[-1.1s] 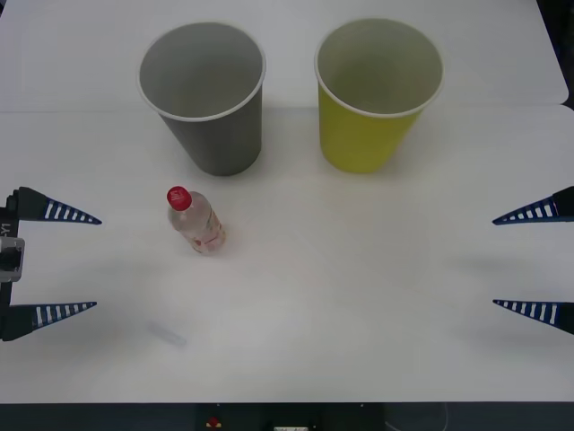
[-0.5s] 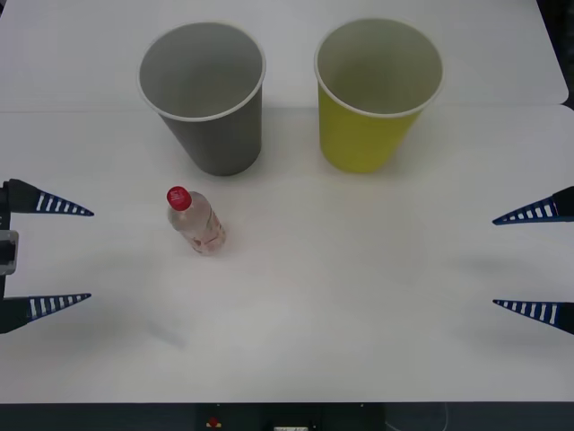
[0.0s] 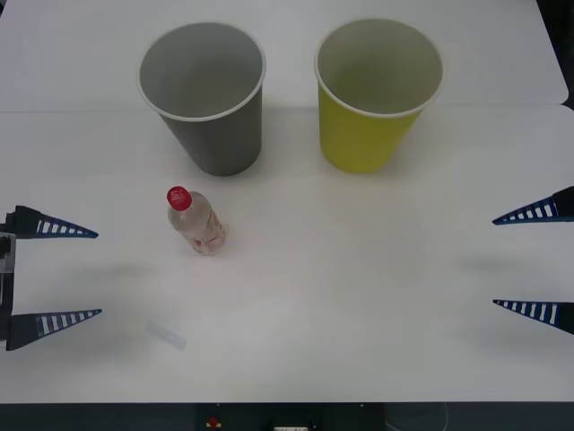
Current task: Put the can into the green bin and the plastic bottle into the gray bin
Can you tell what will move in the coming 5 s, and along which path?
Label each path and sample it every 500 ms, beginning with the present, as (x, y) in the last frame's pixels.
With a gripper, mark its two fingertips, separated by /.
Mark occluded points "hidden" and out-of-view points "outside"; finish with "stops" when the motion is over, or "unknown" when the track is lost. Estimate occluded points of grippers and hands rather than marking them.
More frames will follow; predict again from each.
plastic bottle with red cap: (198, 223) (198, 223) (198, 223) (198, 223) (198, 223) (198, 223) (198, 221) (199, 219) (194, 224) (177, 231) (163, 204)
robot's left gripper: (100, 308)/(98, 237) (120, 303)/(111, 240) (139, 294)/(123, 241) (173, 278)/(149, 234) (203, 258)/(173, 220) (223, 241)/(190, 205) (229, 236)/(197, 202) (221, 224)/(212, 215) (217, 231)/(210, 222) (200, 247)/(193, 237) (185, 230)/(179, 222)

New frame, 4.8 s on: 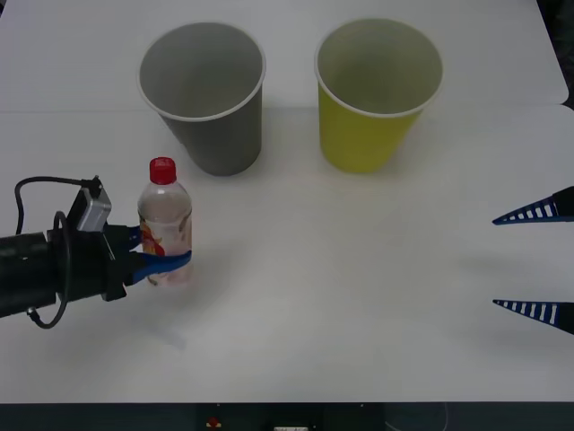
plastic bottle with red cap: (166, 226) (158, 169) (139, 97) (152, 72) (166, 46) (179, 26) (194, 79) (207, 128) stops
robot's left gripper: (189, 244)/(184, 235) (188, 191)/(180, 185) (166, 127)/(158, 120) (175, 71)/(167, 67) (195, 46)/(186, 42) (200, 42)/(191, 39) (217, 50)/(179, 33) (212, 61)/(177, 42) (193, 114)/(168, 82) (141, 208)/(130, 154) (94, 267)/(92, 200)

